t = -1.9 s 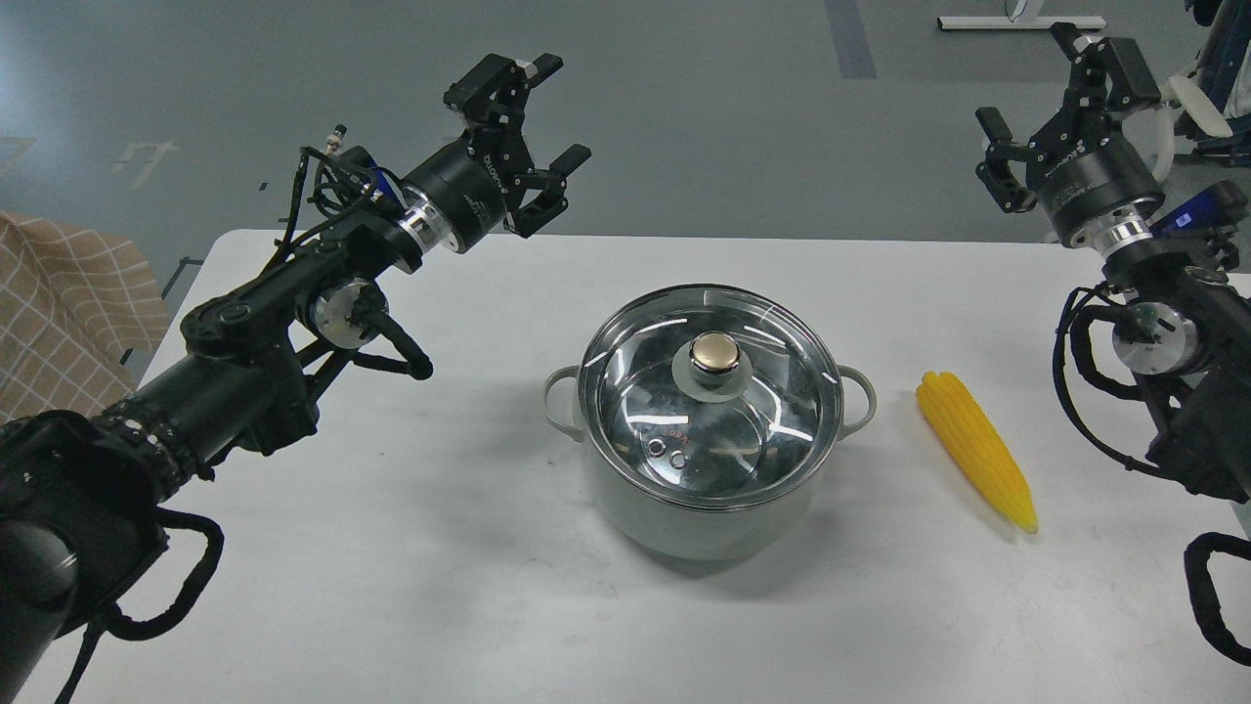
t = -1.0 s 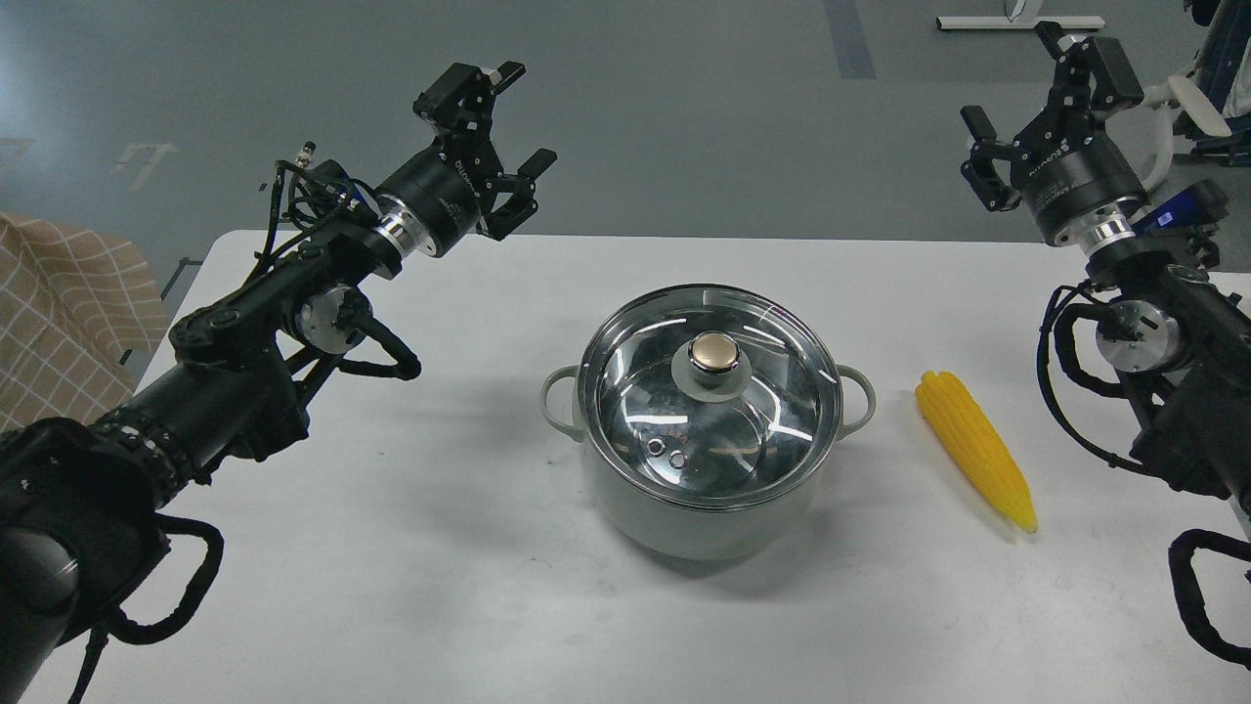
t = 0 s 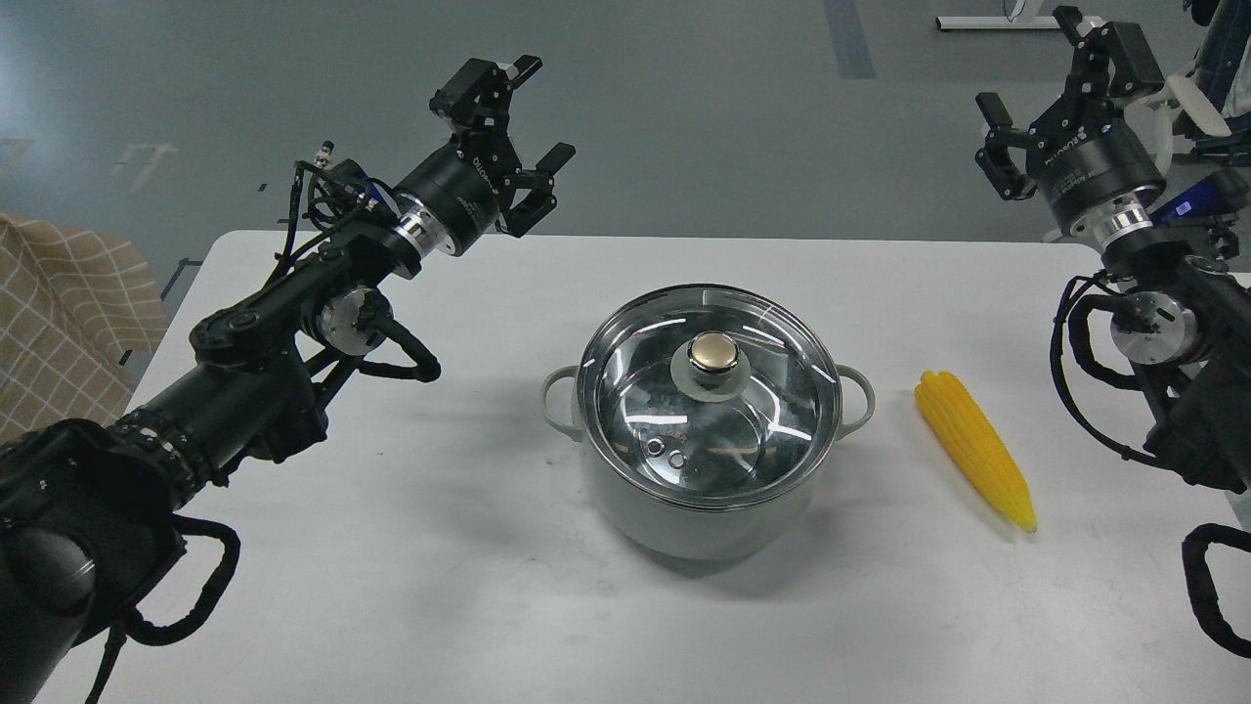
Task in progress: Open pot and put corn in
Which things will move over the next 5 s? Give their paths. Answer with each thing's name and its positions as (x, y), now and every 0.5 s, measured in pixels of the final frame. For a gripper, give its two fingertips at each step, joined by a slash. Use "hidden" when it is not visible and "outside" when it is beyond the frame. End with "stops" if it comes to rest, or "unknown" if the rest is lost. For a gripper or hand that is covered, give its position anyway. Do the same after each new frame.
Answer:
glass pot lid with brass knob: (710, 395) (710, 395) (710, 395) (710, 395) (710, 395) (715, 388) (668, 314) (469, 268) (349, 365) (307, 419) (316, 425)
robot's left gripper: (530, 58)/(566, 139) (568, 32)/(593, 118) (807, 113)/(755, 121) (802, 368)/(768, 281) (765, 382)/(731, 310) (745, 363)/(738, 347) (749, 283)/(744, 273) (448, 239)/(441, 229) (338, 321)/(330, 314) (323, 383)/(310, 375) (342, 397)/(303, 377)
robot's right gripper: (1066, 11)/(988, 90) (1077, 7)/(998, 86) (1153, 2)/(1068, 84) (1174, 15)/(1087, 96) (1174, 17)/(1086, 98) (1174, 18)/(1086, 99) (1172, 27)/(1085, 107) (1172, 29)/(1086, 108) (1166, 35)/(1081, 114) (1166, 43)/(1082, 121) (1165, 52)/(1082, 129)

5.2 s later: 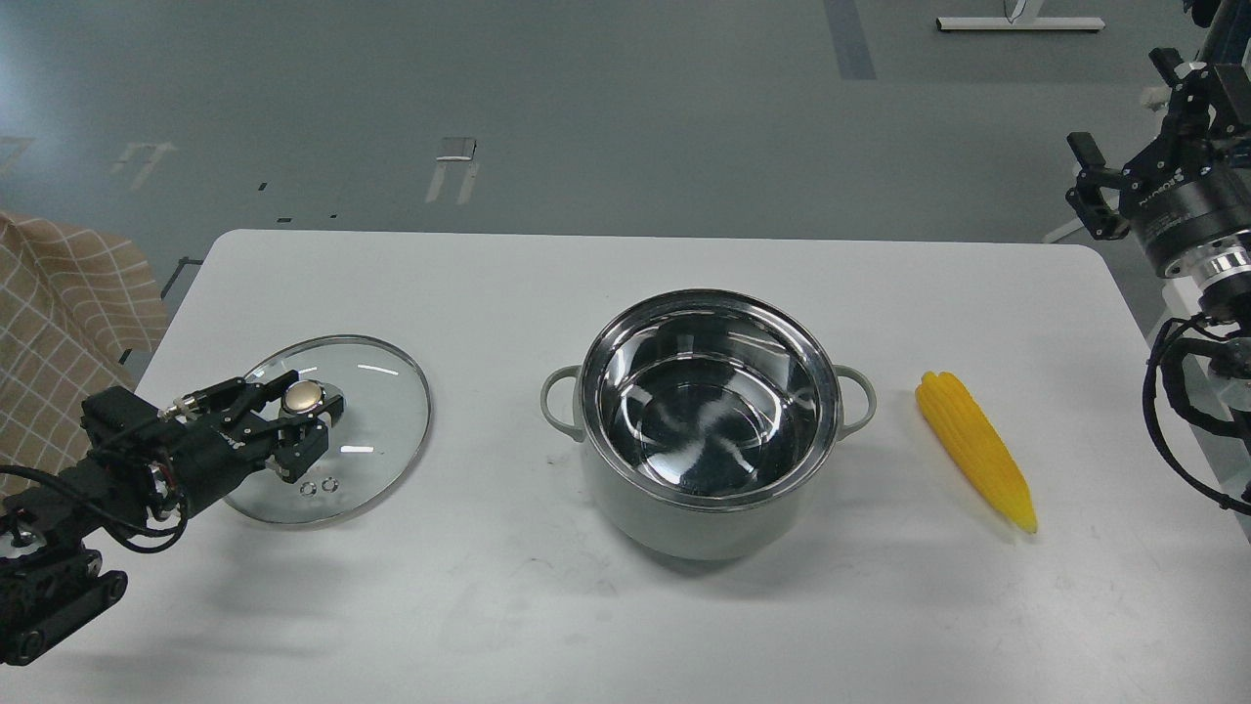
yellow corn cob: (975, 448) (975, 448) (975, 448) (975, 448) (975, 448) (975, 448) (960, 307) (932, 176) (744, 274) (717, 356) (708, 377)
robot's left gripper: (344, 400)/(299, 377) (306, 184)/(253, 178) outside/(378, 12) outside/(431, 2) stops
robot's right gripper: (1165, 53)/(1081, 130) (1176, 49)/(1091, 126) (1131, 47)/(1101, 126) (998, 322)/(1057, 316) (955, 417)/(1016, 402) (952, 456)/(970, 452) (966, 434)/(966, 434) (896, 182)/(896, 182) (699, 320)/(699, 320) (691, 387)/(694, 383) (675, 407)/(681, 397)

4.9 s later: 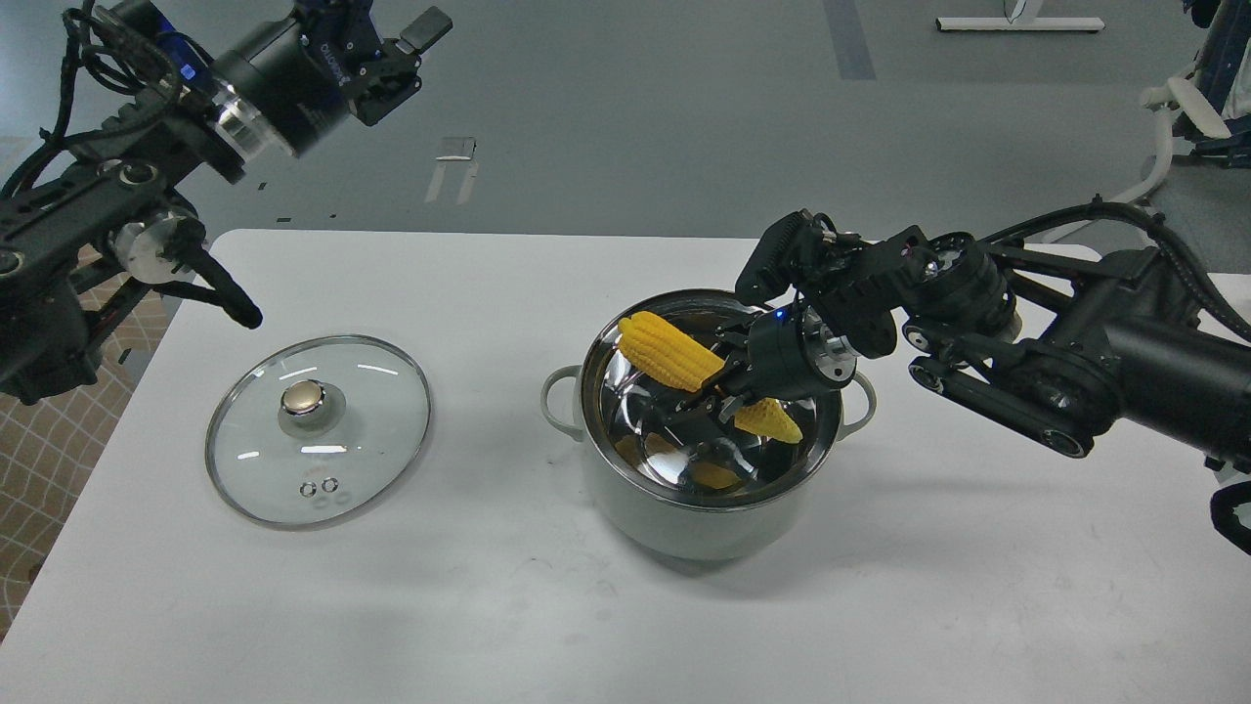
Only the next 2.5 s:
yellow corn cob: (708, 375) (708, 381) (694, 389) (703, 418) (704, 413) (710, 407)
robot's left gripper: outside/(439, 8) outside/(433, 3) outside/(430, 3) outside/(429, 2) outside outside/(484, 68)
robot's right gripper: (675, 402)/(681, 393) (673, 417)/(689, 390) (672, 427)/(700, 382) (677, 404)/(715, 347) outside/(838, 3) outside/(950, 46)

